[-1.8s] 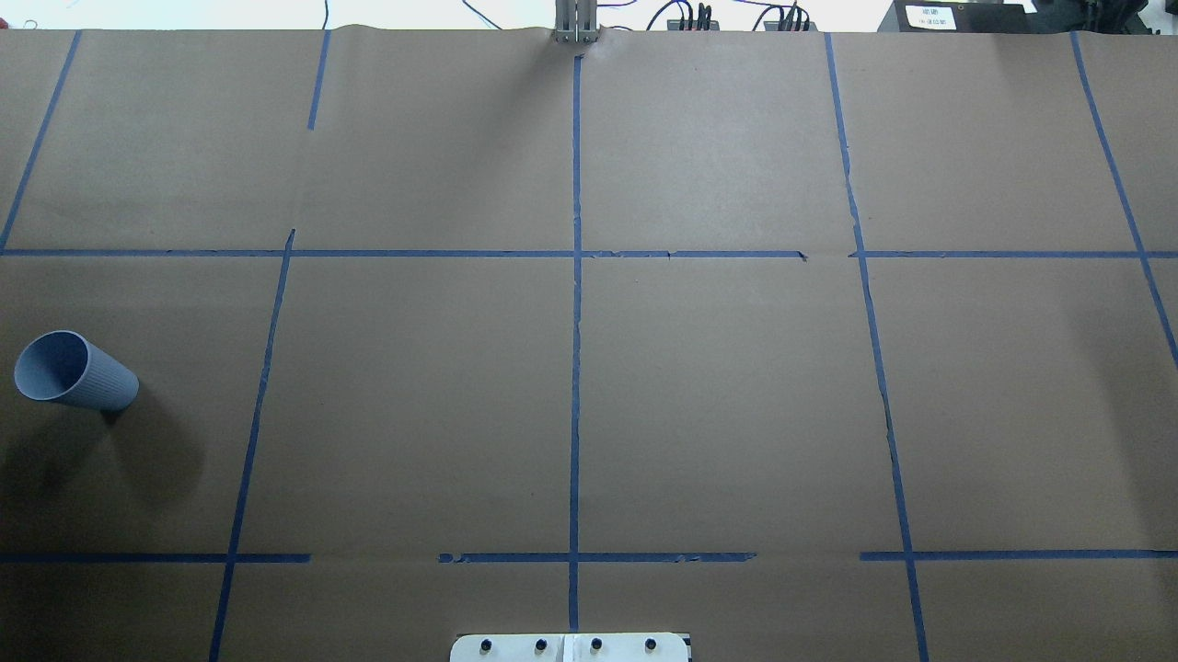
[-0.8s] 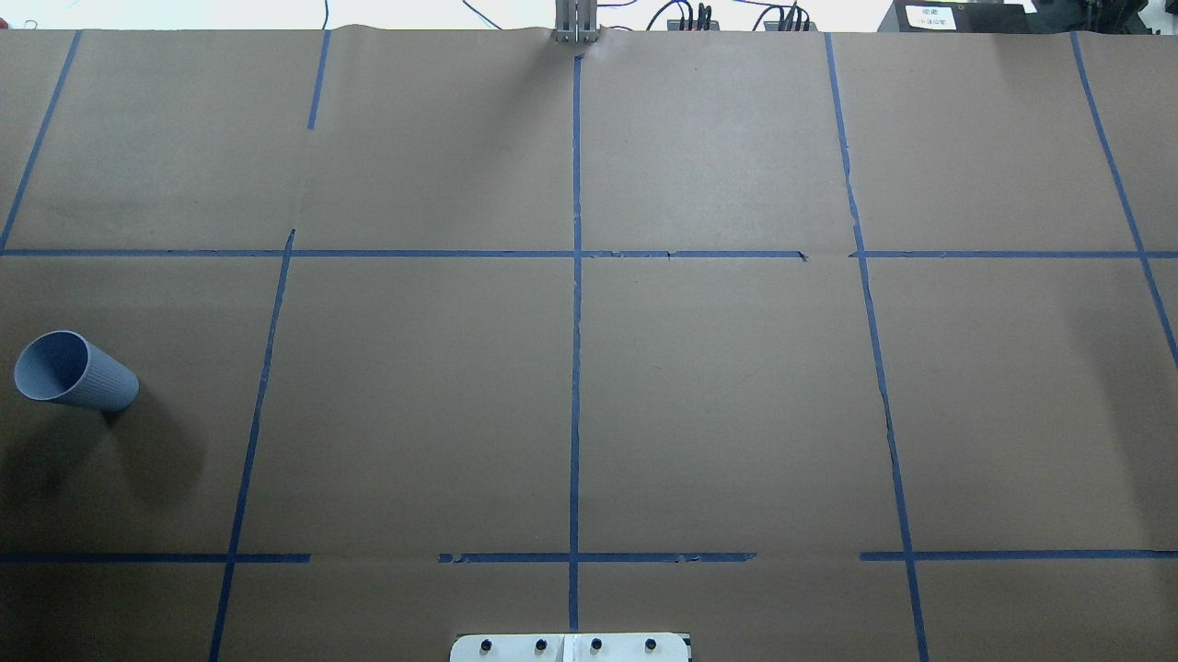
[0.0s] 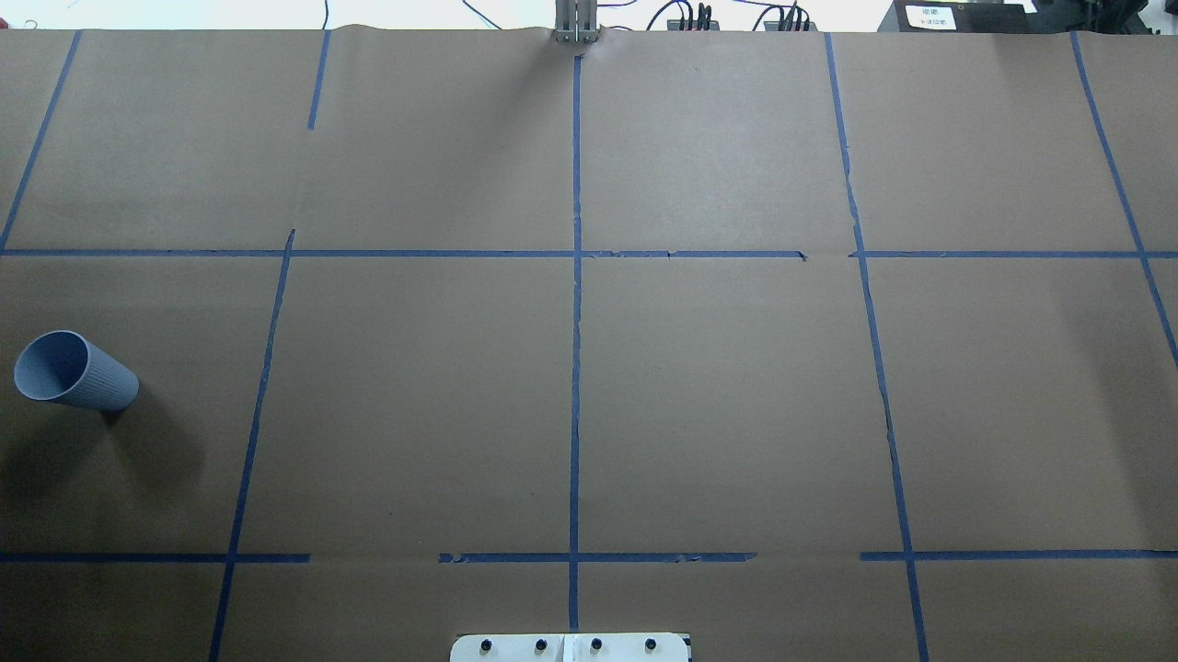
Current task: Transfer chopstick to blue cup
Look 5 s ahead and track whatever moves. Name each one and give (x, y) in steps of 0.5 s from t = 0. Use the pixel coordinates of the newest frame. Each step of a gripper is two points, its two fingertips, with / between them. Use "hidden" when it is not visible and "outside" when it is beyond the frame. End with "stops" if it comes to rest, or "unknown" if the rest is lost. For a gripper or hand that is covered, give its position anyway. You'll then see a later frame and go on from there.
blue cup: (76, 371) (76, 371) (76, 371) (85, 363) (136, 322) (186, 281) (263, 265) (380, 290) (497, 314) (577, 331) (574, 330)
robot's left gripper: outside outside/(4, 336) outside/(44, 366) (10, 370)/(73, 370) (41, 373)/(62, 373) (92, 326)/(96, 326) (280, 261)/(284, 261) (469, 301)/(472, 301) (533, 329)/(537, 329) (542, 339)/(550, 338) (509, 321)/(571, 312)

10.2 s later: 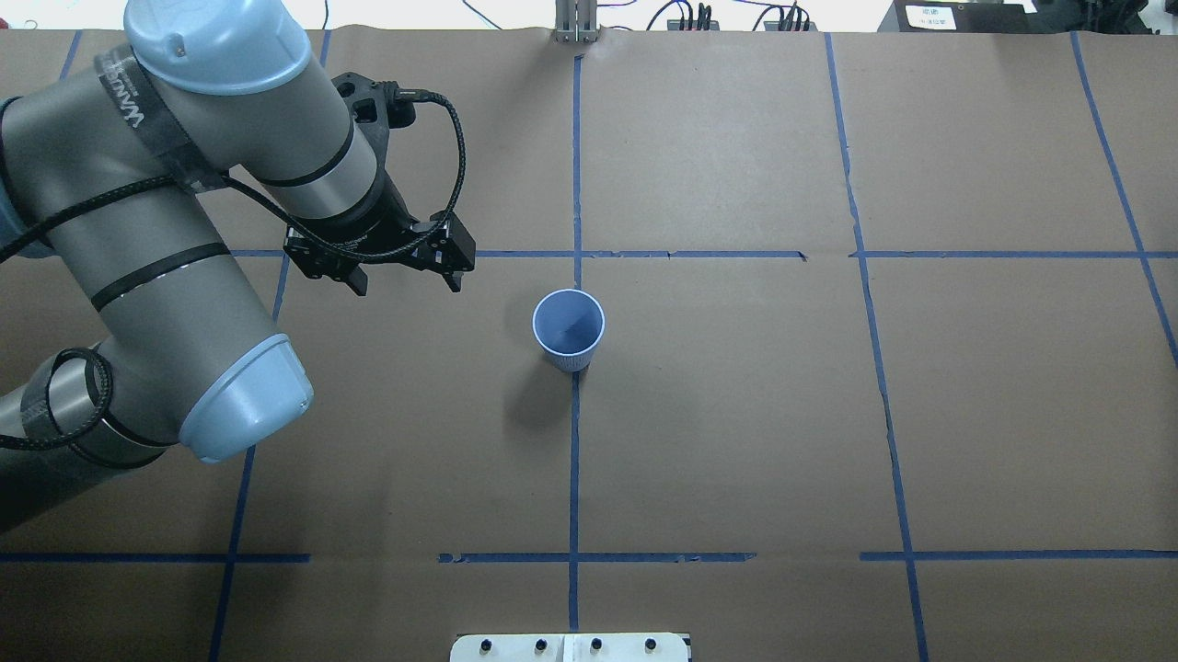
pink chopstick: hidden hidden hidden hidden (963, 131) (722, 180) (611, 215) (576, 251) (581, 280) (589, 287) (589, 287)
robot's left gripper: (368, 286)/(454, 283) (368, 287)/(454, 283) (349, 290)/(433, 288) (279, 258)/(362, 264) (143, 212)/(224, 233) (3, 174)/(85, 206) outside/(22, 200) outside/(17, 201) outside/(16, 202) outside/(16, 202) outside
robot's right gripper: outside outside outside outside (991, 34)/(1001, 36) (739, 100)/(749, 101) (589, 144)/(598, 145) (579, 198)/(588, 199) (572, 227)/(592, 229) (545, 217)/(624, 225) (719, 189)/(815, 200)

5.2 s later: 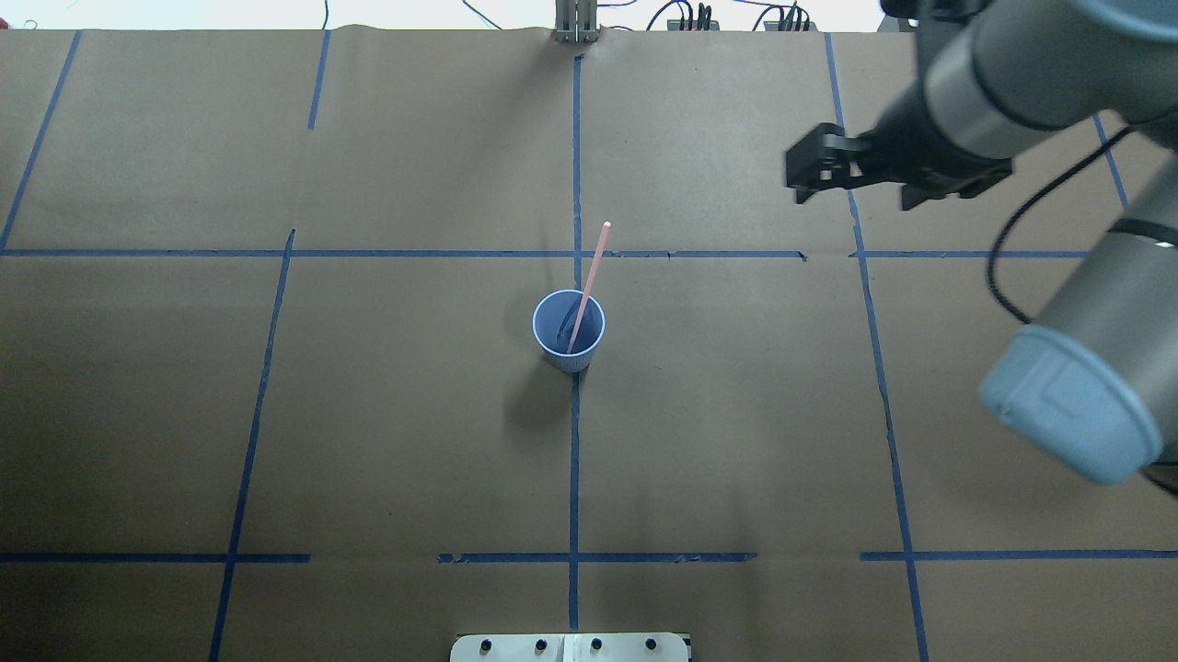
robot's right gripper: (807, 193)/(903, 198) (1092, 190)/outside outside outside outside stops

